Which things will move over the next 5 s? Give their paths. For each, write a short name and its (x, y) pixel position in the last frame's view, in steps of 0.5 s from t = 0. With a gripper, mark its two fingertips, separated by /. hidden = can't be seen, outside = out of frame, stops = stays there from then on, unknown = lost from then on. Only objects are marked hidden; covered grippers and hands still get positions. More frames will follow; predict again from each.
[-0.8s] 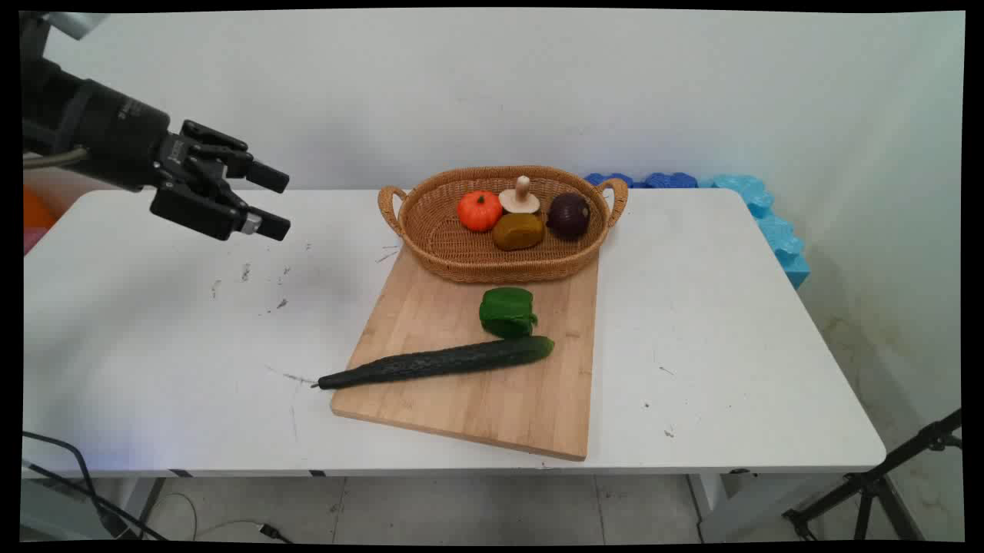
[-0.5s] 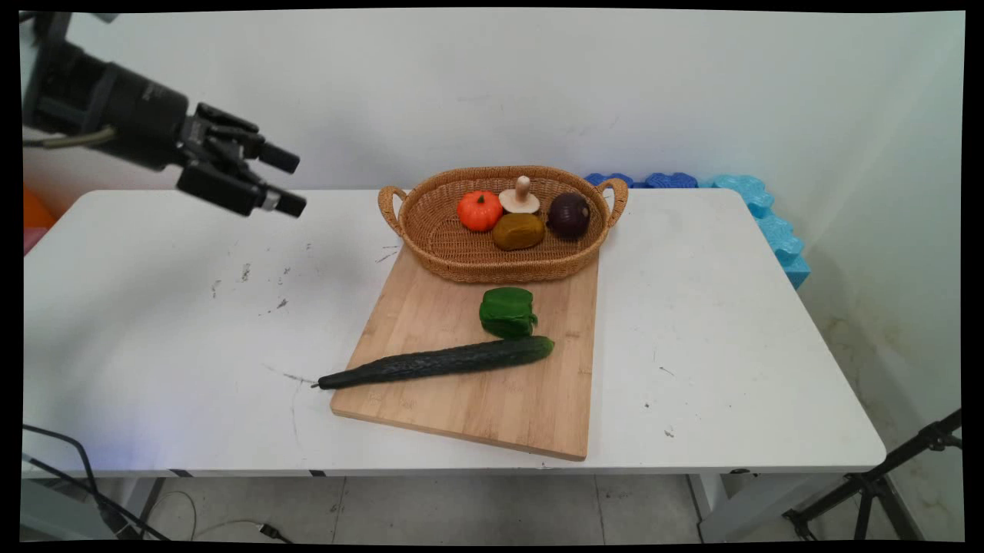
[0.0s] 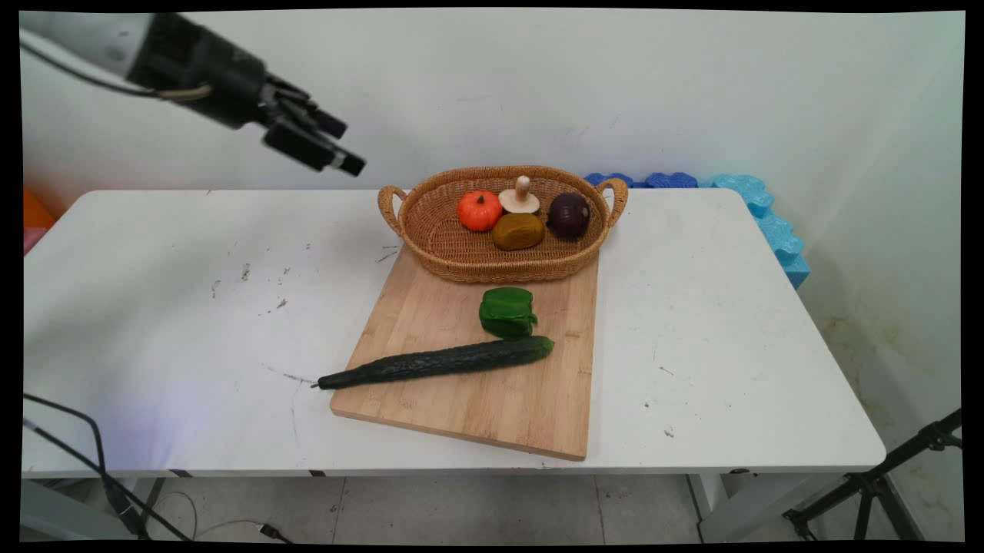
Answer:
brown potato: (518, 232) (518, 232) (518, 232) (518, 232) (519, 233) (520, 233) (523, 220) (523, 209) (479, 230) (436, 252) (396, 275)
black two-finger gripper: (361, 166)/(344, 131) (433, 167)/(411, 136) (472, 191)/(453, 165) (508, 216)/(494, 195) (521, 228)/(508, 207) (531, 239)/(520, 219) (533, 226)/(523, 206) (532, 213)/(521, 193) (487, 236)/(477, 213) (443, 259)/(433, 233) (402, 283)/(393, 255)

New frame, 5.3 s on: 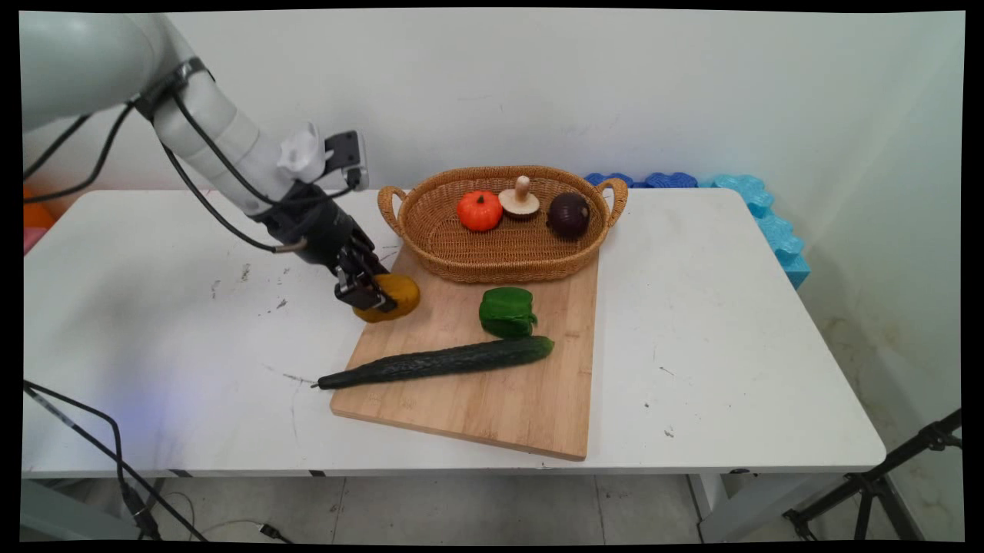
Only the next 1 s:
brown potato: (386, 298) (395, 308) (394, 316)
black two-finger gripper: (392, 306)/(384, 278) (400, 317)/(394, 287) (411, 327)/(403, 283)

